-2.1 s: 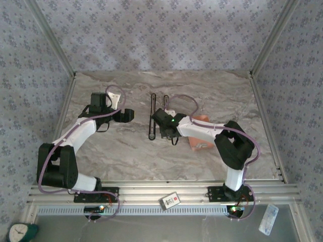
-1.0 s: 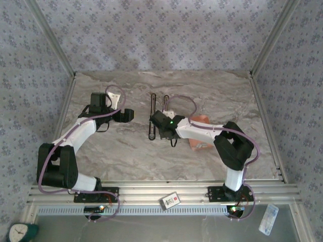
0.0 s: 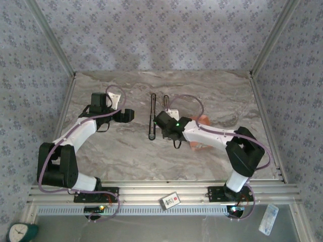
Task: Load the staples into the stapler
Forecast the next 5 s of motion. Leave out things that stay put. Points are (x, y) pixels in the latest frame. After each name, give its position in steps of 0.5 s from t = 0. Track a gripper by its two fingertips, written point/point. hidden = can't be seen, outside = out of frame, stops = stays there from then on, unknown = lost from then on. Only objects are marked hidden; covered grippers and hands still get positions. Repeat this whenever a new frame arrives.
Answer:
robot's left gripper: (119, 111)/(133, 113) (126, 113)/(140, 116) (127, 113)/(141, 116) (128, 112)/(141, 116) (129, 113)/(142, 117) (129, 114)/(143, 118) stops
robot's right gripper: (171, 130)/(172, 130) (176, 144)/(178, 144) (174, 150)/(175, 150) (172, 155)/(176, 155) (172, 154)/(178, 155) (172, 154)/(177, 154) (171, 155)/(176, 155) (173, 156)/(176, 156) (177, 151)/(179, 151) (175, 140)/(177, 140) (171, 134)/(173, 134)

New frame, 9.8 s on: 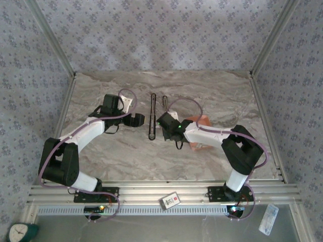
robot's right gripper: (171, 131)/(172, 131) (171, 130)/(172, 130) (171, 132)/(172, 132) (170, 131)/(174, 131) (189, 127)/(194, 128) (194, 125)/(200, 129) (194, 123)/(198, 127) (193, 125)/(196, 128) stops

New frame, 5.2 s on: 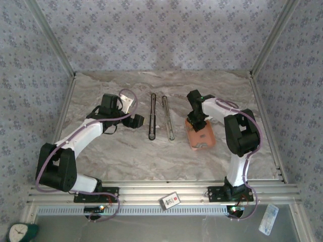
staple strip: (192, 129) (192, 129) hidden hidden hidden hidden hidden (164, 156) (164, 156) (164, 157) hidden
robot's left gripper: (130, 114)/(143, 119) (130, 114)/(143, 119) (130, 114)/(143, 119) (128, 113)/(142, 118) (120, 112)/(136, 115) (114, 128)/(130, 124) (113, 128)/(128, 124) (113, 128)/(128, 124) (113, 128)/(128, 124) (113, 128)/(128, 124) (112, 123)/(128, 119)
robot's right gripper: (192, 126)/(195, 129) (192, 128)/(195, 131) (193, 130)/(194, 131) (193, 125)/(194, 126) (171, 143)/(173, 143) (164, 155)/(166, 154) (160, 155)/(166, 153) (161, 154)/(166, 152) (162, 154)/(166, 153) (164, 154)/(166, 154) (164, 149)/(165, 149)

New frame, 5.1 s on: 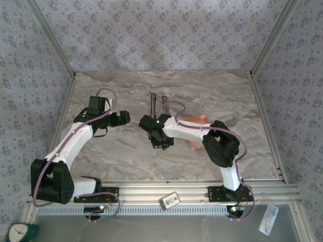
robot's right gripper: (162, 145)/(164, 145) (155, 126)/(157, 126) (154, 128)/(156, 128) (152, 129)/(154, 129) (152, 129)/(154, 129) (152, 129)/(154, 129) (151, 128)/(152, 128) (151, 128)/(153, 128) (152, 129)/(154, 129) stops

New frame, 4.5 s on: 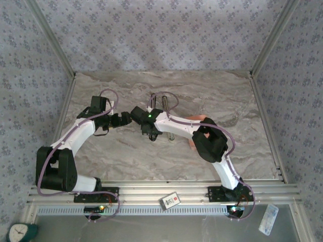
black stapler: (153, 117) (153, 117) (152, 116) (152, 116) (152, 116) (153, 123) (157, 138) (163, 148) (161, 151) (158, 151) (158, 151)
staple strip: hidden hidden hidden hidden (153, 126) (155, 132) (157, 142) hidden hidden hidden hidden
robot's left gripper: (115, 124)/(130, 120) (115, 124)/(130, 120) (115, 125)/(130, 120) (114, 125)/(129, 120) (115, 127)/(129, 121) (114, 125)/(129, 120) (116, 116)/(129, 115) (131, 117)/(137, 127) (137, 134)/(137, 147) (137, 139)/(136, 150) (136, 144)/(136, 148)
robot's right gripper: (152, 129)/(154, 129) (150, 130)/(155, 130) (151, 117)/(159, 117) (152, 112)/(161, 112) (150, 111)/(157, 111) (150, 113)/(153, 112) (150, 131)/(154, 130) (156, 146)/(157, 143) (155, 151)/(156, 147) (152, 151)/(153, 147) (152, 152)/(153, 147)

